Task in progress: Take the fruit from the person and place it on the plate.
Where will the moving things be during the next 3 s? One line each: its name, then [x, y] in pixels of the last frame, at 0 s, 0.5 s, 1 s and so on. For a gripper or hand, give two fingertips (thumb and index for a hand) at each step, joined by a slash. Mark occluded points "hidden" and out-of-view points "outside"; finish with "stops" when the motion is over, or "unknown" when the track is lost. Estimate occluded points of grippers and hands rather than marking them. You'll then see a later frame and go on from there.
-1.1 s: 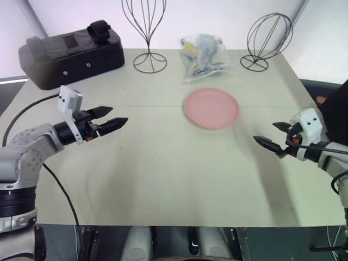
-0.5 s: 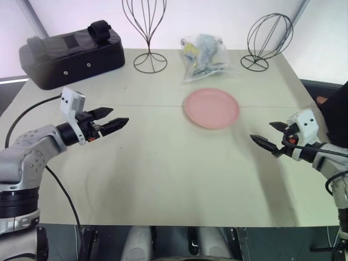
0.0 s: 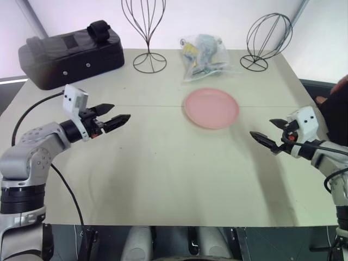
orange fruit: hidden [240, 63] [245, 76] [246, 77] [249, 78] [239, 81] [219, 91]
left gripper: [130, 115]/[115, 105] [134, 114]/[119, 104] [138, 99]/[123, 87] [152, 108]/[145, 92] [152, 113]/[143, 97] [146, 117]/[136, 103] [142, 126]/[130, 112]
right gripper: [250, 132]/[269, 120] [249, 133]/[269, 122] [247, 134]/[268, 124] [244, 111]/[267, 104] [235, 82]/[260, 76] [223, 87]/[247, 81] [206, 96]/[226, 90]
person's hand: [316, 99]/[331, 95] [244, 46]/[221, 63] [246, 60]/[225, 77] [247, 62]/[226, 79] [250, 63]/[228, 81] [268, 73]/[252, 86] [319, 100]/[315, 98]

